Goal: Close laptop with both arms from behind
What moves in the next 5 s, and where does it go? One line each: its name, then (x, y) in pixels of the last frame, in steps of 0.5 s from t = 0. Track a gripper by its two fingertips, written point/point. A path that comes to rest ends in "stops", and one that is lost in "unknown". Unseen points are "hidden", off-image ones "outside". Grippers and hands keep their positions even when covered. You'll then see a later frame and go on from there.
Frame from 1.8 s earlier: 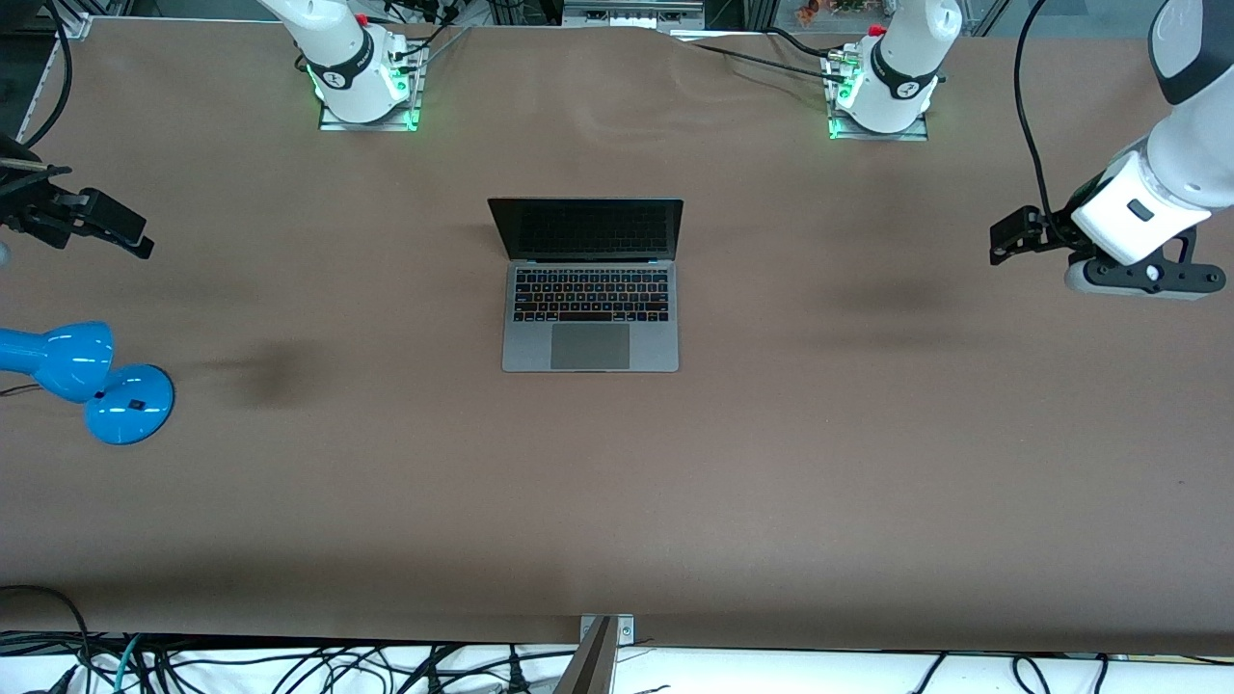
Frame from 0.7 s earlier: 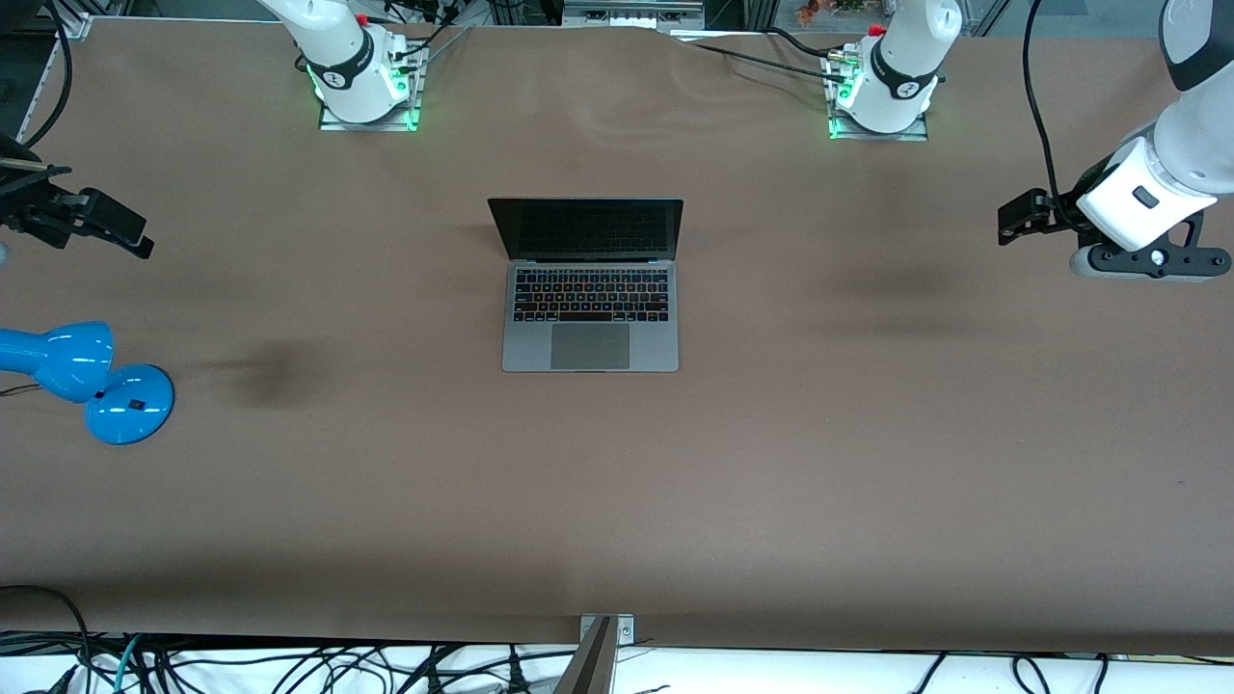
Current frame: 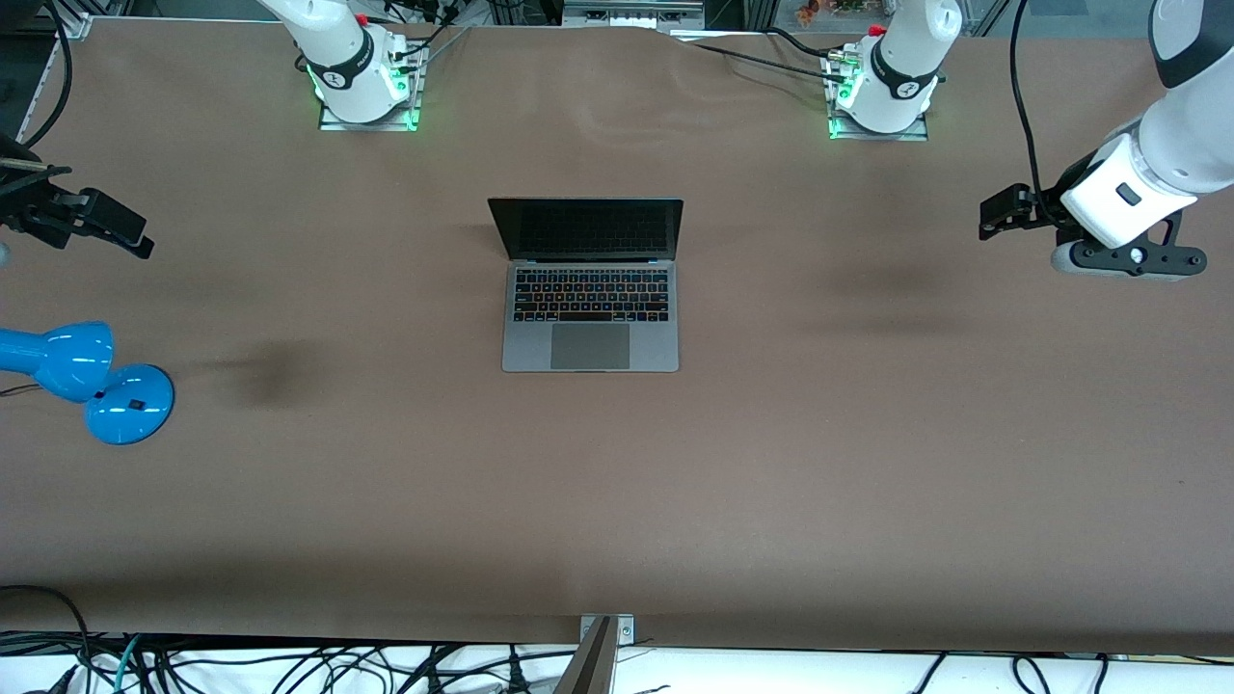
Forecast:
grey laptop: (588, 285) (588, 285) (588, 285) (588, 285) (588, 285) (588, 285) (588, 285) (588, 285) (588, 285) (589, 297) (590, 312)
robot's left gripper: (984, 232)/(1055, 237) (931, 215)/(1003, 220) (863, 195)/(934, 198) (790, 173)/(859, 172) (699, 166)/(765, 160) (651, 159)/(702, 154) (668, 158)/(672, 158) (666, 158)/(667, 158) (662, 180)/(663, 180) (665, 213)/(665, 213) (664, 257)/(664, 257)
robot's right gripper: (69, 241)/(145, 251) (69, 241)/(145, 251) (70, 241)/(146, 251) (90, 233)/(166, 241) (213, 193)/(287, 188) (345, 169)/(414, 166) (447, 157)/(483, 156) (494, 164)/(495, 164) (510, 185)/(511, 185) (519, 214)/(520, 214) (515, 250)/(515, 250)

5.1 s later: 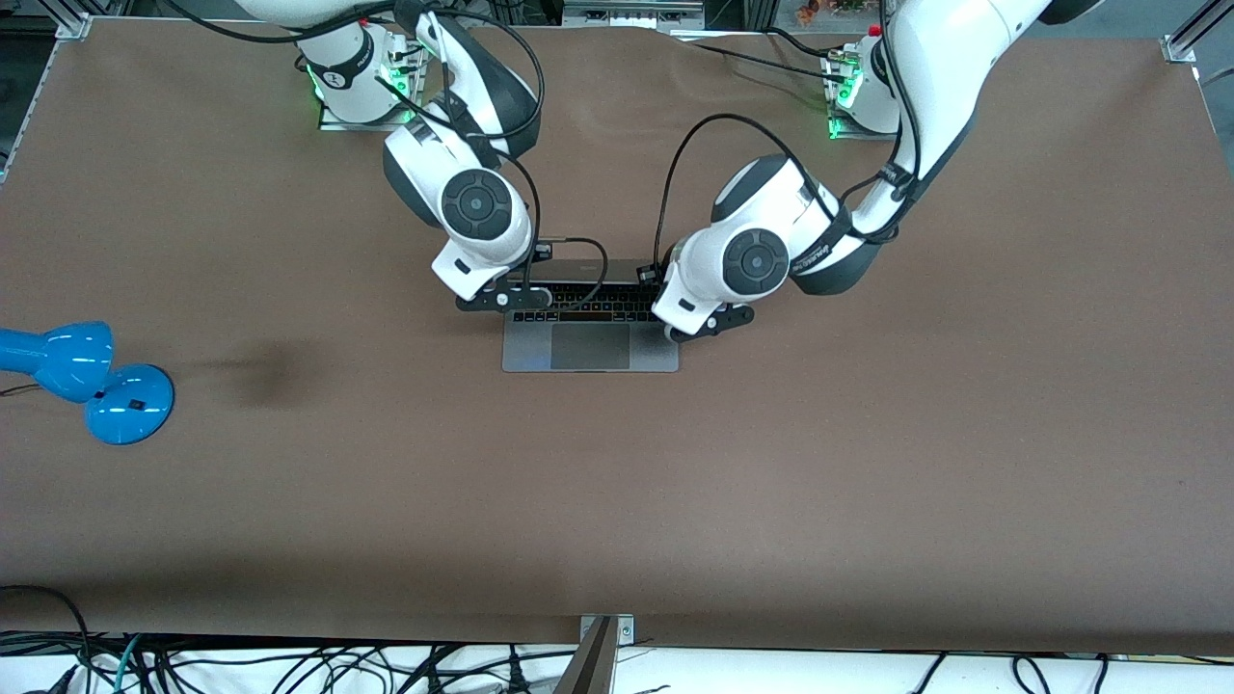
robot's left gripper: (662, 266)/(663, 266) (656, 291)/(656, 291) (656, 310)/(657, 310) (662, 322)/(662, 322) (662, 326)/(662, 326) (656, 338)/(675, 333) (692, 307)/(748, 298) (833, 274)/(903, 270) (978, 252)/(1053, 254) (1003, 235)/(1079, 241) (993, 234)/(1069, 241)
robot's right gripper: (513, 259)/(513, 259) (506, 297)/(506, 297) (510, 331)/(511, 331) (516, 341)/(517, 341) (499, 361)/(515, 361) (408, 359)/(464, 366) (321, 347)/(384, 355) (203, 330)/(275, 337) (76, 256)/(155, 265) (55, 219)/(136, 227) (75, 227)/(154, 235)

